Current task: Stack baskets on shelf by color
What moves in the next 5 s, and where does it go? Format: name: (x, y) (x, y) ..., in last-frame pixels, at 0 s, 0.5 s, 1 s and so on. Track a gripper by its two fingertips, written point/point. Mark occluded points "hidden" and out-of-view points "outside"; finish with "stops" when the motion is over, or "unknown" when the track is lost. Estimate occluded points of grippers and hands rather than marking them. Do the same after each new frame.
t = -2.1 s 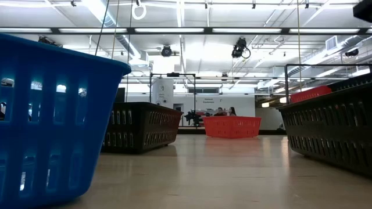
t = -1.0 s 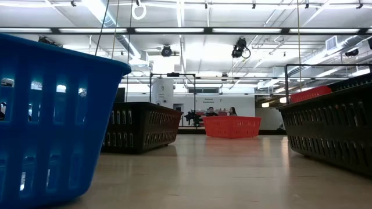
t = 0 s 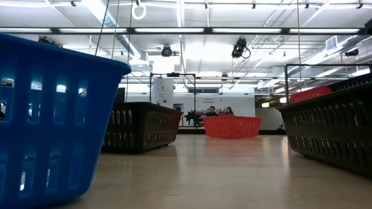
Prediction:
robot's left gripper: outside outside outside outside outside outside outside (172, 33)/(170, 16) (140, 22)/(137, 14) (137, 17)/(137, 8) (144, 19)/(144, 12)
robot's right gripper: outside outside outside outside outside outside outside outside outside (269, 9)/(274, 17) (230, 54)/(234, 57)

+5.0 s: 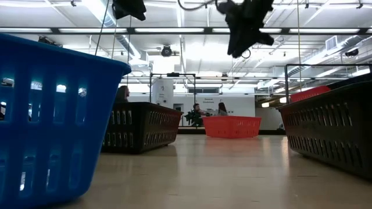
red plastic basket: (232, 127) (232, 127) (232, 127) (232, 127) (232, 127) (232, 127) (232, 127) (233, 127) (235, 127) (237, 127) (241, 127)
robot's left gripper: (144, 19)/(144, 12) (150, 25)/(150, 18) (158, 20)/(160, 12) (162, 13)/(165, 4) (163, 12)/(166, 4) (163, 12)/(166, 4) (159, 10)/(162, 1) (157, 13)/(159, 4) (156, 13)/(159, 4) (156, 11)/(159, 2) (155, 8)/outside
robot's right gripper: (230, 54)/(234, 57) (241, 89)/(249, 91) (247, 104)/(254, 103) (247, 108)/(255, 108) (245, 108)/(254, 108) (243, 113)/(253, 112) (239, 116)/(249, 117) (233, 113)/(238, 115) (214, 105)/(220, 109) (243, 99)/(236, 101) (247, 117)/(239, 118)

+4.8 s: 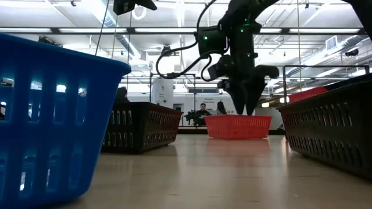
red plastic basket: (238, 127) (246, 127) (211, 76) (252, 49) (296, 49) (339, 53) (336, 77) (334, 86) (332, 94) (330, 101) (330, 101)
robot's left gripper: (155, 8)/outside (155, 8)/outside (156, 9)/outside (164, 6)/outside (161, 10)/(162, 2) outside (168, 3)/outside (170, 2)/outside (171, 1)/outside (155, 16)/(157, 8) (112, 54)/(121, 48)
robot's right gripper: (250, 113)/(241, 114) (260, 126)/(256, 127) (211, 72)/(210, 72) (239, 32)/(239, 33) (282, 40)/(282, 41) (345, 44)/(344, 45) (339, 74)/(339, 74) (344, 82)/(342, 83) (343, 66)/(337, 70) (322, 43)/(323, 54) (271, 36)/(276, 49)

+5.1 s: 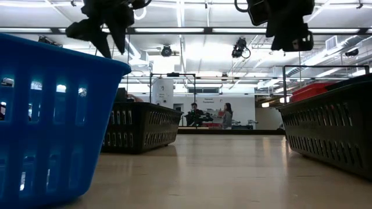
black plastic basket: (137, 127) (137, 127) (137, 127) (142, 110) (164, 62) (152, 58) (150, 55) (149, 52) (152, 48) (162, 39) (208, 60)
robot's left gripper: (110, 59)/(122, 52) (81, 95)/(104, 87) (96, 119)/(119, 109) (131, 120)/(132, 119) (167, 75)/(167, 75) (158, 74)/(158, 73) (157, 70)/(157, 70) (155, 71)/(155, 70) (157, 66)/(157, 66) (172, 47)/(173, 44) (165, 38)/(168, 27)
robot's right gripper: (268, 38)/(273, 51) (251, 42)/(255, 52) (246, 37)/(250, 48) (232, 27)/(235, 39) outside/(210, 6) (187, 9)/(186, 17) (169, 18)/(165, 28) (167, 34)/(165, 37) (171, 39)/(171, 39) (174, 36)/(174, 36) (217, 46)/(217, 46)

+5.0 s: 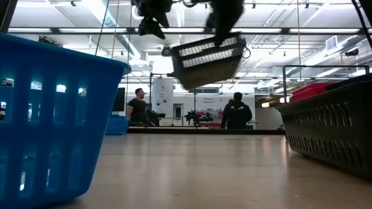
black plastic basket: (208, 60) (277, 36) (344, 34) (352, 54) (358, 75) (359, 96) (359, 96) (359, 96) (359, 96) (369, 98) (371, 99)
robot's left gripper: (165, 38)/(168, 27) (168, 29)/(171, 20) (170, 27)/(174, 18) (175, 21)/(179, 11) (183, 11)/outside (183, 10)/outside (183, 11)/outside (184, 9)/outside (184, 7)/outside (183, 5)/outside (183, 5)/outside
robot's right gripper: (217, 46)/(217, 46) (287, 17)/(286, 17) outside outside outside outside outside outside outside outside outside

